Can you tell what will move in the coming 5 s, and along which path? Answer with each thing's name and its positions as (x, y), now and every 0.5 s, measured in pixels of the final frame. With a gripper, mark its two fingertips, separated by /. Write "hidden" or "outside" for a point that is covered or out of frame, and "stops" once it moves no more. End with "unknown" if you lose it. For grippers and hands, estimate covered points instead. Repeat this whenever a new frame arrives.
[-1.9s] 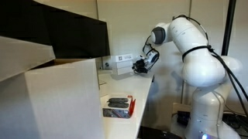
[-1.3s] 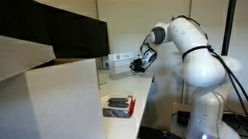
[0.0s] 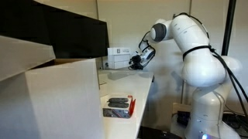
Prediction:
white box with printed label: (119, 51) (120, 49) (120, 47) (121, 45) (121, 44) (121, 44) (121, 45) (120, 46) (120, 47) (119, 47) (116, 45)
plain white box: (119, 58) (120, 56) (120, 54) (121, 53) (121, 52) (121, 52) (121, 53) (121, 54) (120, 55) (120, 56) (117, 54)
plain white box: (119, 65) (120, 63) (121, 62) (122, 60) (122, 60) (122, 60) (122, 61) (121, 62) (121, 63) (121, 64) (118, 63)
gripper: (123, 63)/(129, 63) (126, 62)/(132, 62) (125, 61)/(132, 60) (125, 59)/(132, 59) (125, 59)/(133, 58) (125, 59)/(133, 58) (125, 59)/(133, 59) (125, 61)/(132, 60) (124, 61)/(132, 61) (124, 62)/(133, 61) (125, 61)/(134, 60)

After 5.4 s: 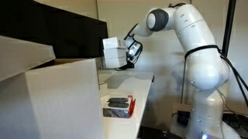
white box with printed label: (114, 43) (110, 41) (106, 38) (106, 32) (105, 26) (103, 24) (102, 21) (102, 19) (102, 15) (106, 6) (109, 1)
plain white box: (115, 53) (111, 52) (107, 50) (106, 45) (105, 41) (104, 40) (103, 39) (102, 37) (101, 34) (104, 25) (106, 17)
plain white box: (115, 63) (112, 62) (108, 61) (108, 58) (107, 56) (105, 55) (104, 55) (103, 54) (103, 51) (105, 44) (106, 38)
gripper: (116, 61)/(126, 60) (107, 62)/(119, 60) (107, 60)/(119, 59) (106, 56)/(118, 55) (104, 55)/(118, 54) (102, 54)/(117, 53) (100, 52)/(116, 51) (100, 52)/(116, 52) (99, 50)/(116, 49) (99, 44)/(116, 45) (97, 41)/(116, 42)

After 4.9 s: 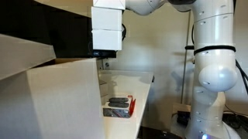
plain white box: (107, 19) (106, 12) (101, 4) (99, 4) (96, 4) (89, 6) (80, 8) (76, 5) (80, 0) hidden (43, 0)
plain white box: (107, 40) (106, 34) (101, 27) (99, 27) (96, 27) (89, 29) (81, 31) (77, 27) (80, 20) (69, 12) (47, 11)
gripper: (98, 42)/(116, 42) (95, 38)/(114, 40) (90, 34)/(111, 35) (88, 31)/(109, 33) (86, 33)/(107, 35) (80, 33)/(102, 36) (73, 34)/(95, 37) (67, 30)/(91, 33) (67, 26)/(91, 28) (60, 20)/(87, 24) (47, 18)/(76, 23)

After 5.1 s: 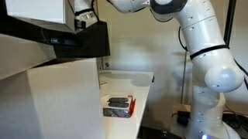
plain white box: (43, 0) (35, 0) (29, 0) (21, 0) stops
plain white box: (44, 11) (32, 15) (24, 19) (17, 19) (15, 19) (15, 21) stops
gripper: (46, 19)/(74, 23) (39, 23)/(69, 26) (33, 28)/(63, 30) (22, 27)/(56, 30) (20, 27)/(55, 30) (15, 23)/(55, 27) (15, 23)/(55, 26) (26, 22)/(57, 25) (47, 30)/(70, 31) (67, 33)/(85, 33) (83, 32)/(100, 31)

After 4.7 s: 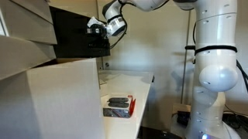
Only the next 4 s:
gripper: (74, 32)/(91, 31) (91, 34)/(108, 33) (108, 43)/(125, 40) (121, 40)/(136, 38) (126, 37)/(141, 38) (127, 35)/(140, 36) (133, 35)/(141, 35) (134, 37)/(141, 37) (134, 38)/(141, 37)

